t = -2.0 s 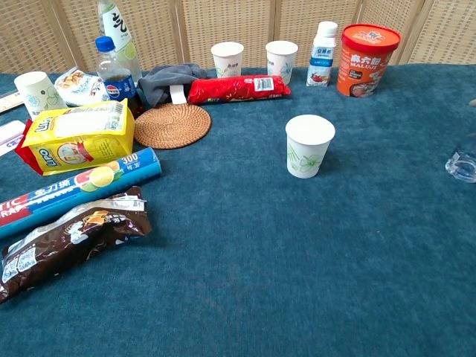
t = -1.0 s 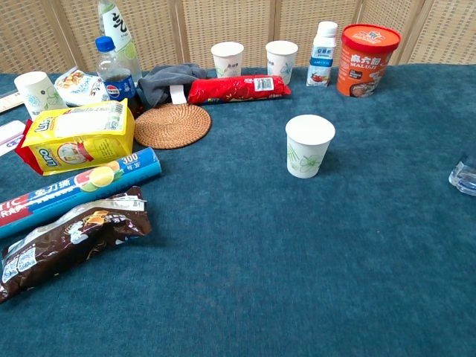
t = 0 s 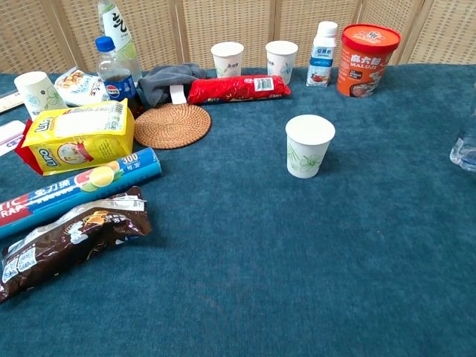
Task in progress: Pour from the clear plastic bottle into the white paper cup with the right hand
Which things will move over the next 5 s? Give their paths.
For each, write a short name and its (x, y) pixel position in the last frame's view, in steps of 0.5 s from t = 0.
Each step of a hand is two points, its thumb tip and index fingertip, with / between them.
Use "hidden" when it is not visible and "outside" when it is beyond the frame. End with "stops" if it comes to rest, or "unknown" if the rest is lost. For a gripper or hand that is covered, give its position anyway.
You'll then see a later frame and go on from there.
clear plastic bottle: (475, 126) (463, 102) (437, 89) (400, 99) (386, 99) (384, 99) (383, 95) (378, 95) (379, 96) (386, 95) (390, 95)
right hand: outside (434, 88)/(439, 70) (401, 88)/(405, 69) (365, 105)/(367, 80) (349, 113)/(350, 86) (349, 119)/(345, 89) (347, 118)/(341, 87) (344, 124)/(334, 89) (348, 127)/(332, 90) (356, 128)/(336, 91) (363, 128)/(339, 91)

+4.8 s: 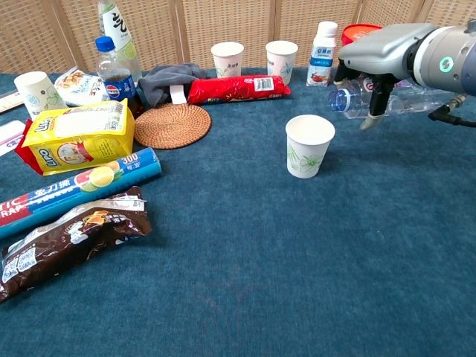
clear plastic bottle: (391, 96) (389, 94) (383, 96) (376, 95) (368, 96) (365, 97) (378, 97) (395, 85) (414, 71) (418, 66) (431, 70)
right hand: (362, 129)/(340, 91) (364, 126)/(338, 91) (365, 128)/(335, 92) (361, 126)/(332, 91) (357, 125)/(327, 91) (356, 127)/(326, 92) (354, 128)/(331, 92) (361, 111)/(349, 77) (368, 87)/(370, 57) (376, 63)/(384, 38) (397, 56)/(407, 39)

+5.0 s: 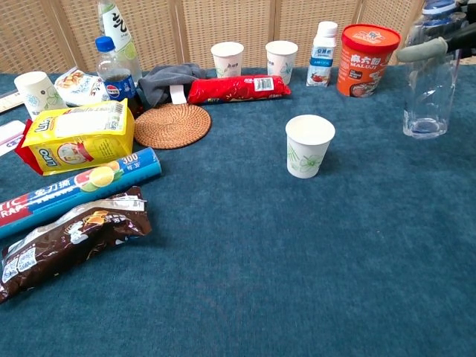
clear plastic bottle: (432, 71) (443, 85) (452, 94) (459, 99) (463, 105) (462, 112) stops
right hand: (398, 56)/(408, 39) (414, 68)/(423, 53) (426, 77)/(434, 63) (434, 83)/(440, 70) (441, 87)/(444, 75) (450, 87)/(443, 79) (457, 87)/(445, 75) (467, 75)/(455, 53) (475, 63)/(463, 37) outside outside

